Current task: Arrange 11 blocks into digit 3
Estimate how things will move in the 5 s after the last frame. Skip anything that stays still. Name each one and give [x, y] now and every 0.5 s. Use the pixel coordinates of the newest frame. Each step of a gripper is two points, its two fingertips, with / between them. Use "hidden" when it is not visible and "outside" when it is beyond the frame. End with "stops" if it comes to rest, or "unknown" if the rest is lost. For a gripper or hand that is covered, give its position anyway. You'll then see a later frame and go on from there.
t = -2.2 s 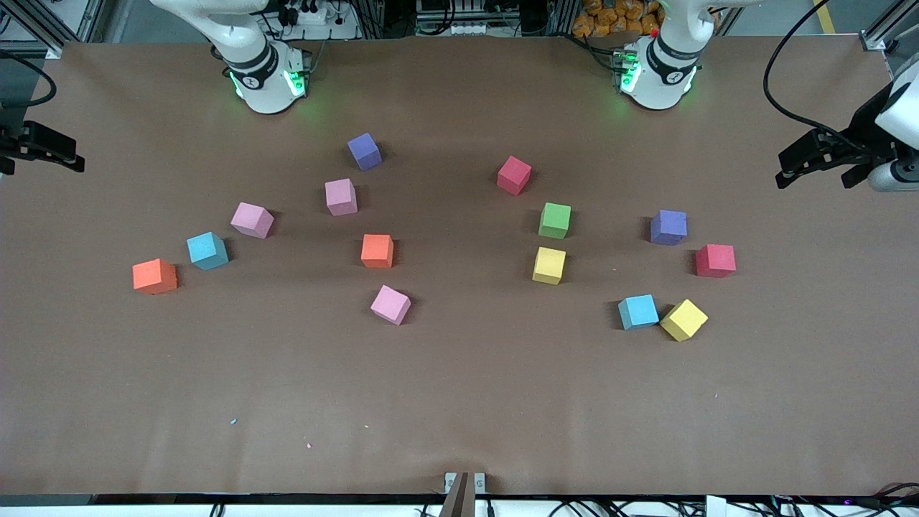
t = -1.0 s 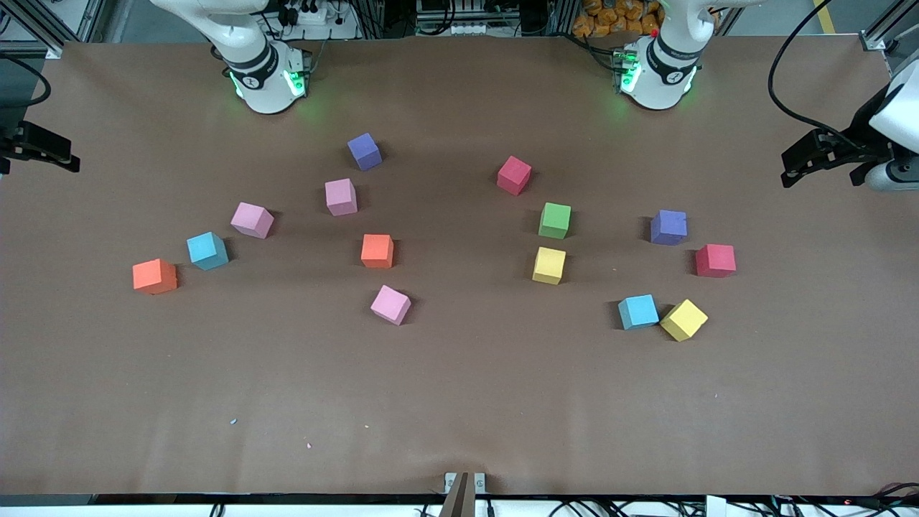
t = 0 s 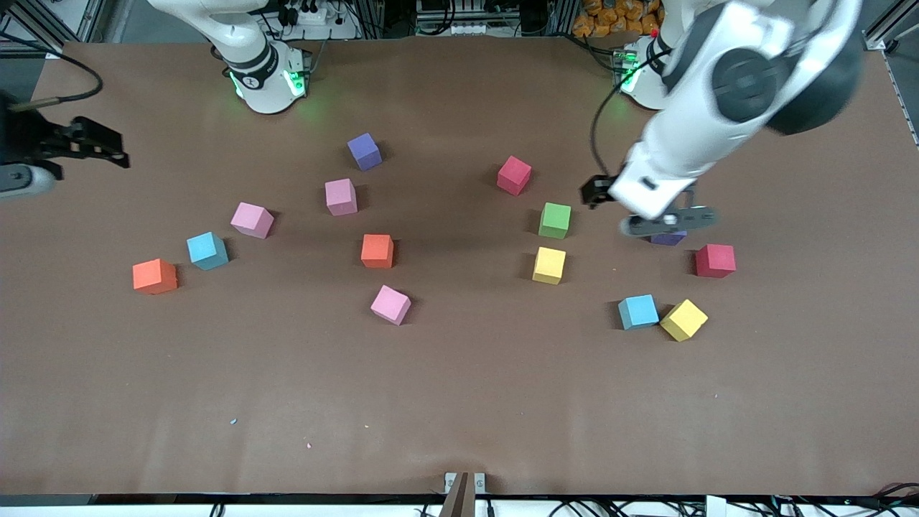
red cube: [514, 175] [514, 175] [514, 175] [514, 175] [514, 175] [514, 175] [514, 176] [512, 180] [495, 186] [472, 176] [469, 170]
robot's left gripper: [593, 205]/[642, 199] [525, 197]/[566, 183] [518, 197]/[549, 172] [517, 193]/[540, 164] [512, 192]/[532, 164] [505, 192]/[525, 164] [507, 192]/[527, 165] [506, 191]/[525, 166] [488, 189]/[502, 175] [464, 177]/[482, 169] [459, 170]/[479, 166]
robot's right gripper: [65, 173]/[126, 162] [100, 176]/[157, 162] [156, 190]/[211, 173] [185, 195]/[238, 179] [237, 200]/[287, 183] [284, 202]/[330, 184] [324, 212]/[365, 195] [346, 215]/[384, 199] [345, 210]/[382, 198] [325, 201]/[362, 193] [310, 202]/[347, 196]

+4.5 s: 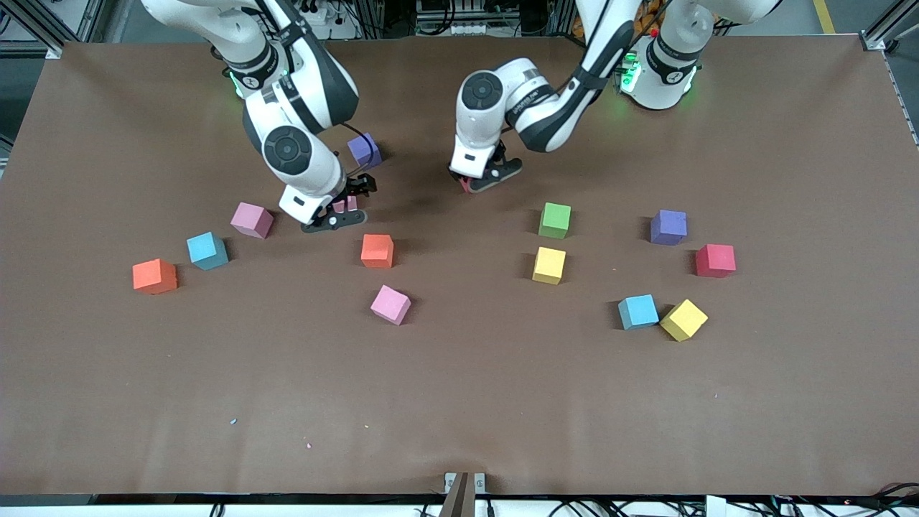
red cube: [472, 177] [469, 171] [467, 165] stops
pink cube: [340, 197] [340, 197] [340, 197] [340, 197] [340, 197] [340, 197] [342, 197] [352, 191] [370, 176] [394, 167] [415, 163]
robot's left gripper: [464, 178]/[483, 169] [459, 170]/[479, 166] [455, 166]/[475, 164] [455, 162]/[474, 162] [448, 163]/[482, 162] [446, 163]/[481, 158] [465, 169]/[501, 155] [517, 215]/[554, 195] [543, 245]/[583, 242] [546, 268]/[587, 272] [534, 271]/[573, 278]
robot's right gripper: [326, 201]/[364, 193] [310, 202]/[348, 196] [308, 198]/[343, 193] [308, 197]/[344, 192] [313, 196]/[349, 192] [317, 197]/[352, 192] [326, 196]/[353, 192] [344, 192]/[363, 188] [351, 181]/[367, 168] [385, 168]/[395, 151] [409, 171]/[413, 154]

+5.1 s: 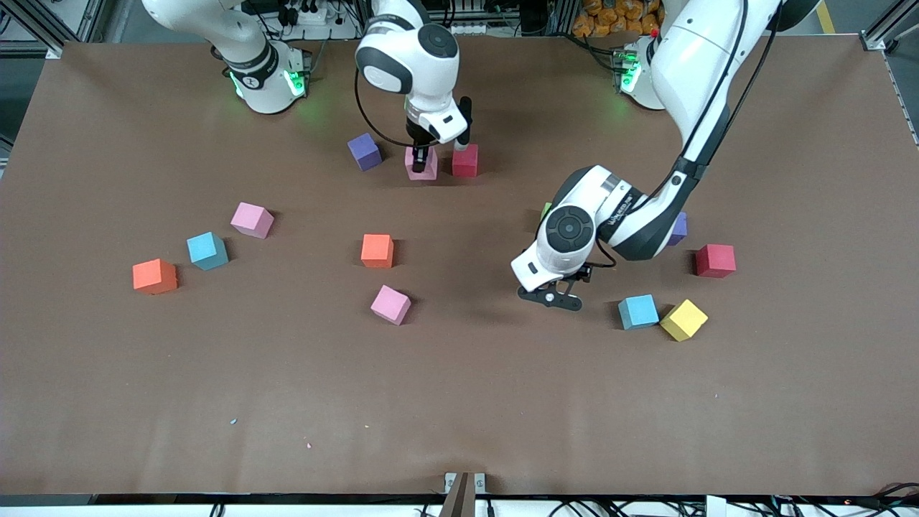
pink cube: [421, 162] [428, 165] [431, 166] [433, 166] [437, 165] [439, 163] stops
yellow cube: hidden [549, 266] [549, 266] [549, 266] [551, 269] [554, 273] hidden hidden hidden [567, 257] [566, 250]
robot's left gripper: [534, 269]/[572, 277] [532, 265]/[570, 274] [530, 262]/[567, 271] [532, 262]/[568, 271] [542, 266]/[564, 271] [540, 271]/[562, 273] [547, 270]/[570, 272] [552, 268]/[576, 268] [562, 262]/[585, 257] [564, 261]/[587, 255] [560, 259]/[582, 248]
robot's right gripper: [415, 171]/[417, 154] [424, 173]/[425, 156] [426, 172]/[426, 155] [429, 173]/[429, 156] [433, 174]/[434, 157] [431, 172]/[432, 154] [428, 171]/[429, 154] [433, 169]/[433, 152] [436, 168]/[437, 151] stops

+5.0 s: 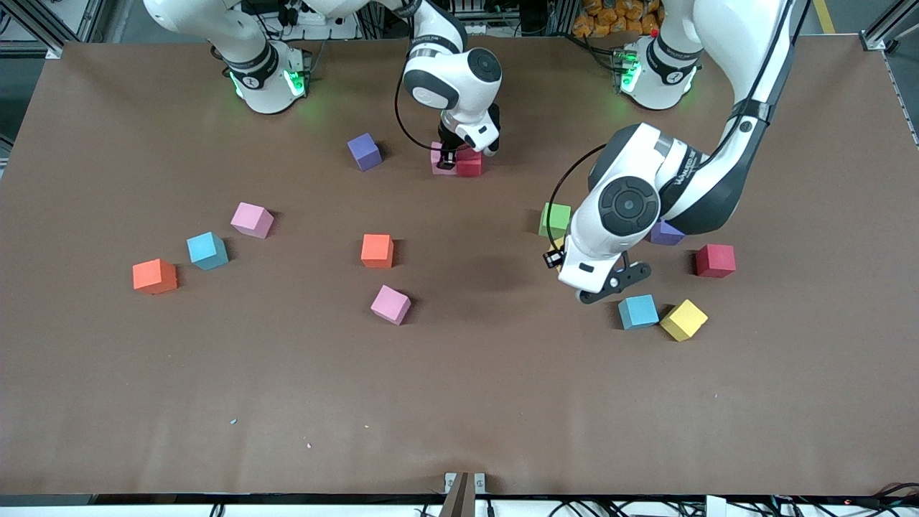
yellow cube: [567, 251] [554, 237] [542, 215] [531, 193] [522, 180] [516, 181] [513, 182] [510, 182] stops
robot's left gripper: [561, 260]/[583, 250] [551, 239]/[568, 221] [530, 214]/[542, 193] [531, 199]/[539, 176] [516, 188]/[521, 166] [516, 191]/[519, 169] [512, 191]/[514, 170] [510, 191]/[512, 171] [509, 193]/[510, 173] stops
robot's right gripper: [440, 167]/[441, 150] [442, 173]/[443, 143] [444, 175]/[446, 145] [430, 173]/[435, 142] [402, 177]/[411, 145] [349, 201]/[360, 164] [319, 222]/[332, 186] [308, 226]/[327, 193] [311, 206]/[341, 181] [328, 208]/[362, 188] [347, 225]/[385, 217]

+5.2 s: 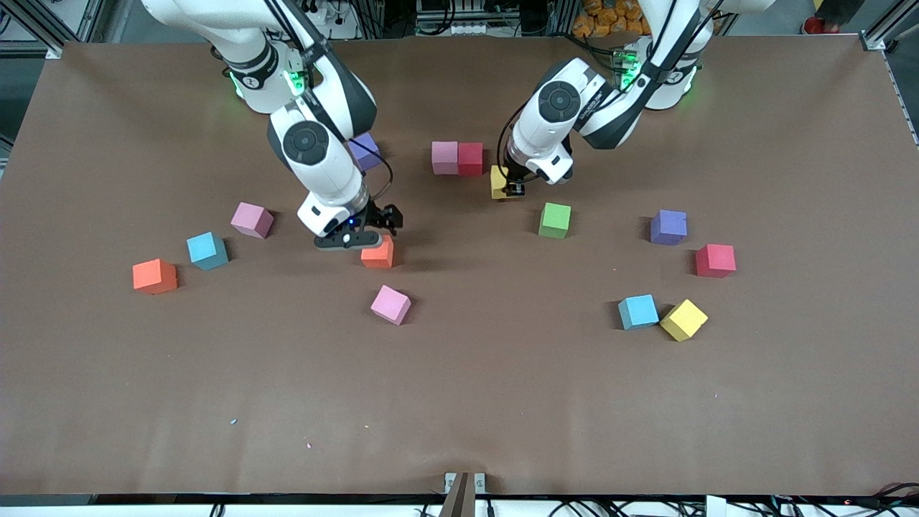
yellow cube: [505, 181] [501, 177] [499, 173] [498, 170] [497, 167] stops
orange cube: [376, 250] [376, 250] [378, 250] [380, 251] [378, 250] [410, 216] [422, 206] [434, 195] [443, 187] stops
robot's left gripper: [506, 190]/[504, 171] [502, 184]/[500, 165] [500, 180]/[499, 161] [500, 177]/[499, 158] [498, 173]/[497, 155] [495, 171]/[495, 153] [496, 170]/[495, 152] [495, 170]/[495, 151] [494, 169]/[494, 149] [494, 174]/[494, 142] [493, 171]/[494, 137]
robot's right gripper: [354, 236]/[392, 234] [348, 253]/[385, 253] [357, 251]/[393, 250] [368, 253]/[391, 253] [367, 249]/[389, 250] [399, 217]/[421, 219] [425, 198]/[447, 200] [432, 192]/[453, 192] [431, 186]/[452, 186] stops

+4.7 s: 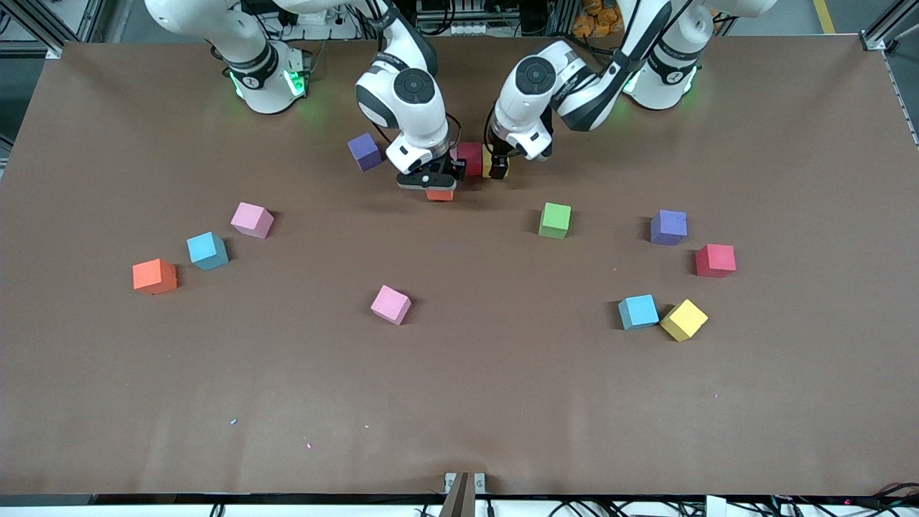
robot's left gripper: [493, 174]/[493, 141] [499, 176]/[499, 141] [529, 221]/[532, 184] [538, 245]/[542, 207] [539, 251]/[545, 214] [542, 253]/[547, 216] [543, 251]/[549, 214] [549, 246]/[554, 209] [556, 238]/[560, 202] [556, 233]/[561, 197] [552, 228]/[558, 194]
robot's right gripper: [429, 184]/[450, 186] [430, 185]/[450, 186] [431, 183]/[452, 185] [431, 182]/[452, 183] [432, 182]/[452, 184] [431, 182]/[452, 184] [431, 183]/[451, 184] [426, 181]/[456, 183] [424, 182]/[459, 184] [407, 190]/[444, 190] [383, 193]/[420, 188]

